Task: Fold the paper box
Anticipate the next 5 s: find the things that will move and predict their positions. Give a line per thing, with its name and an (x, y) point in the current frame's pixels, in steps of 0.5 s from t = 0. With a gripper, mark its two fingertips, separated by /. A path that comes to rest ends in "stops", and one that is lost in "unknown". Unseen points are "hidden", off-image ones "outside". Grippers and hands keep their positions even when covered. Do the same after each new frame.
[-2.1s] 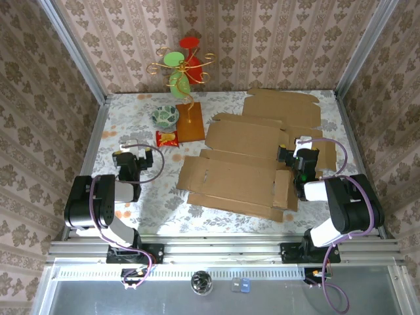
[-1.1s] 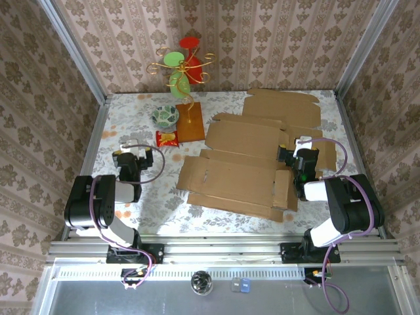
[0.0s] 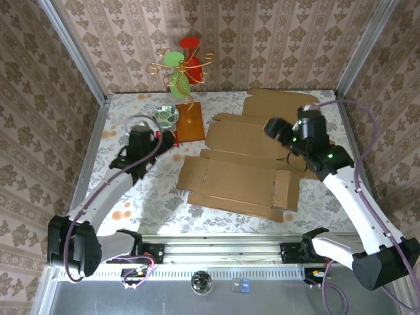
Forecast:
brown cardboard box: (240, 167) (240, 167) (240, 167) (242, 163) (245, 151) (247, 143) (246, 140) (244, 138) (245, 133) (249, 124) (257, 115)
robot's left gripper: (154, 146)/(169, 136) (182, 193)/(190, 182) (187, 190)/(192, 183) (191, 180)/(191, 180) (196, 159)/(196, 159) (198, 155)/(198, 155) (200, 157)/(200, 156) (201, 157)/(201, 157) (201, 157)/(201, 157) (200, 159)/(205, 144) (171, 143)/(179, 129)
robot's right gripper: (270, 124)/(285, 133) (265, 168)/(274, 179) (260, 172)/(267, 183) (256, 174)/(263, 186) (247, 181)/(251, 200) (244, 171)/(245, 186) (251, 167)/(251, 173) (255, 165)/(255, 168) (253, 160)/(253, 163) (256, 142)/(256, 143) (264, 104)/(264, 105)

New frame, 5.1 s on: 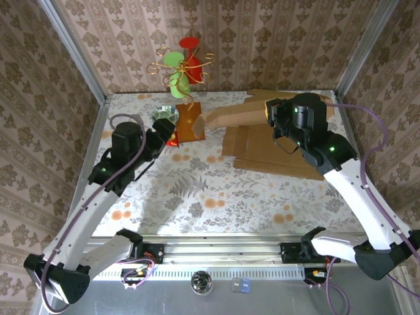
brown cardboard box: (259, 114) (257, 134) (236, 165) (234, 161) (231, 157) (229, 156) (227, 157) (213, 165) (208, 165) (203, 165) (208, 166)
robot's left gripper: (164, 139)/(172, 125) (156, 137)/(164, 125) (161, 162)/(164, 157) (173, 166)/(176, 158) (181, 152)/(182, 144) (188, 155)/(189, 148) (190, 159)/(192, 151) (170, 180)/(179, 169) (152, 201)/(162, 190) (141, 196)/(150, 188) (136, 195)/(143, 189)
robot's right gripper: (267, 104)/(267, 105) (272, 98)/(272, 99) (240, 116)/(240, 117) (239, 112)/(239, 113) (238, 112)/(238, 113) (238, 113)/(238, 114) (237, 115)/(237, 116) (220, 119)/(220, 120) (201, 124)/(201, 125) (191, 127)/(191, 127) (193, 133)/(193, 134)

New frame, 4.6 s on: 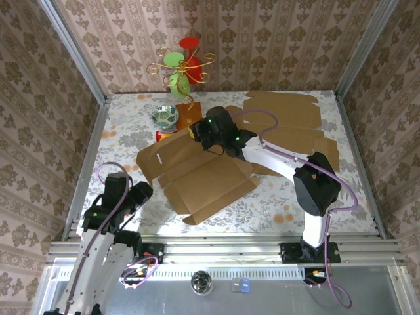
brown cardboard box: (201, 165) (210, 166) (214, 162) (217, 161) stops
robot's left gripper: (139, 197)/(148, 189) (136, 196)/(143, 190) (141, 191)/(148, 185) (145, 179)/(152, 174) (154, 172)/(163, 169) (162, 168)/(173, 168) (170, 167)/(180, 167) (174, 166)/(184, 167) (176, 165)/(187, 166) (177, 164)/(187, 165) (177, 161)/(185, 162)
robot's right gripper: (190, 128)/(190, 129) (193, 133)/(193, 134) (198, 130)/(198, 131) (201, 128)/(201, 129) stops

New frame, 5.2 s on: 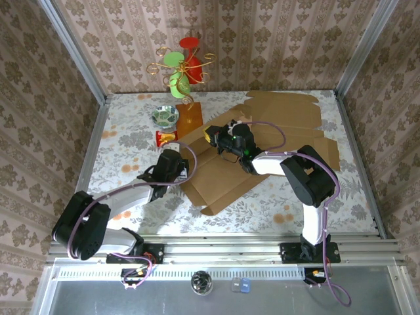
brown cardboard box: (219, 160) (219, 160) (219, 160) (220, 160) (221, 162) (220, 158) (220, 147) (224, 135) (226, 128) stops
robot's left gripper: (178, 161)/(185, 162) (179, 160)/(184, 159) (179, 158)/(179, 158) (180, 156)/(180, 156) (178, 151)/(178, 151) (177, 150)/(177, 150) (176, 142)/(177, 142) (184, 138)/(184, 138) (187, 135)/(187, 135) (191, 137)/(191, 137) (192, 137)/(192, 137)
robot's right gripper: (203, 130)/(203, 131) (204, 130)/(204, 130) (205, 129)/(205, 129) (206, 128)/(206, 128) (212, 118)/(216, 132) (253, 103)/(257, 117) (270, 104)/(276, 117) (278, 91)/(281, 97) (265, 95)/(268, 103) (254, 95)/(257, 103) (253, 98)/(256, 106)

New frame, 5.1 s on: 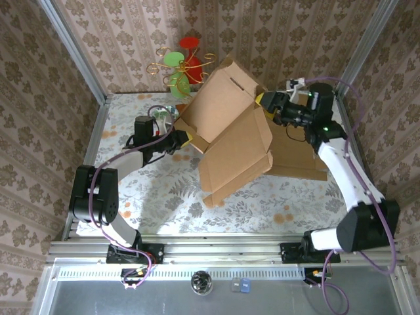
brown cardboard box: (227, 131) (233, 132) (235, 135) (235, 135) (235, 135) (235, 137) (233, 141) (234, 143) (235, 144) stops
robot's left gripper: (192, 138)/(192, 137) (197, 137)/(197, 137) (200, 141)/(200, 141) (201, 141)/(201, 140) (201, 141)/(201, 141) (201, 142)/(201, 142) (200, 144)/(200, 144) stops
robot's right gripper: (257, 99)/(261, 106) (284, 79)/(291, 85) (268, 74)/(273, 79) (266, 77)/(270, 80) (264, 77)/(268, 81) (254, 83)/(259, 86) (249, 91)/(255, 93) (253, 94)/(260, 94) (251, 94)/(260, 93) (248, 99)/(257, 96) (251, 101)/(259, 97)

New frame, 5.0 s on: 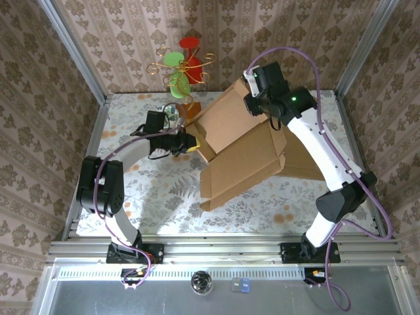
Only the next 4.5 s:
brown cardboard box: (238, 145) (239, 145) (240, 145) (242, 147) (240, 152) (234, 164) (227, 176) (225, 178) stops
robot's left gripper: (200, 145)/(200, 145) (201, 145)/(201, 145) (201, 145)/(201, 145) (201, 144)/(201, 144) (197, 145)/(197, 144) (190, 163)/(192, 161) (190, 164)/(193, 161) (192, 164)/(192, 164) (190, 166)/(190, 166) (189, 167)/(193, 166)
robot's right gripper: (250, 101)/(259, 97) (259, 97)/(260, 97) (263, 98)/(263, 98) (266, 100)/(267, 100) (264, 110)/(265, 109) (259, 142)/(260, 142) (259, 146)/(259, 145) stops

